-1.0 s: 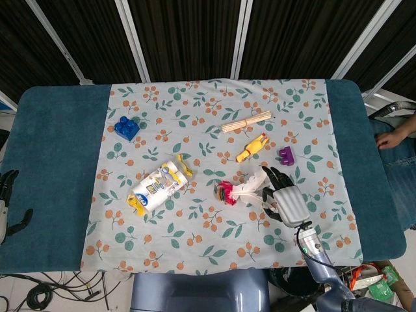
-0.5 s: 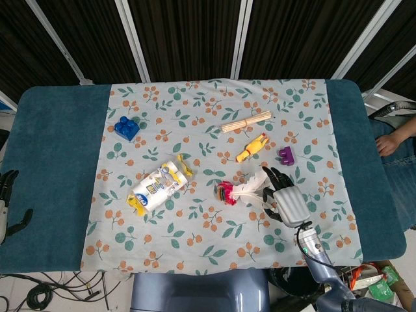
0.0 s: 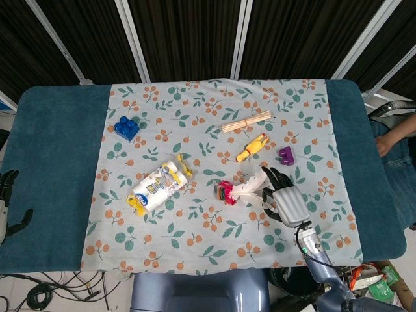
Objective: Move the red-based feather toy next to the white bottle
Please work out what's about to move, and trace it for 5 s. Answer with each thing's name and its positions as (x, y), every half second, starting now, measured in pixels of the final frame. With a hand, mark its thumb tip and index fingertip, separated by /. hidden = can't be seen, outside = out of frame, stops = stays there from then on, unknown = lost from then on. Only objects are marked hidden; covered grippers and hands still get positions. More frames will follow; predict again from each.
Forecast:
red-based feather toy: (242, 190) (240, 189) (231, 188) (220, 188) (210, 190) (205, 195) (201, 198) stops
right robot hand: (264, 205)/(265, 200) (262, 203)/(263, 198) (248, 202)/(248, 197) (230, 200)/(228, 195) (210, 200)/(207, 195) (197, 204)/(191, 197) (193, 205)/(172, 176) (208, 201)/(190, 169) (284, 189)/(274, 148) (331, 206)/(330, 166) (355, 218)/(362, 180)

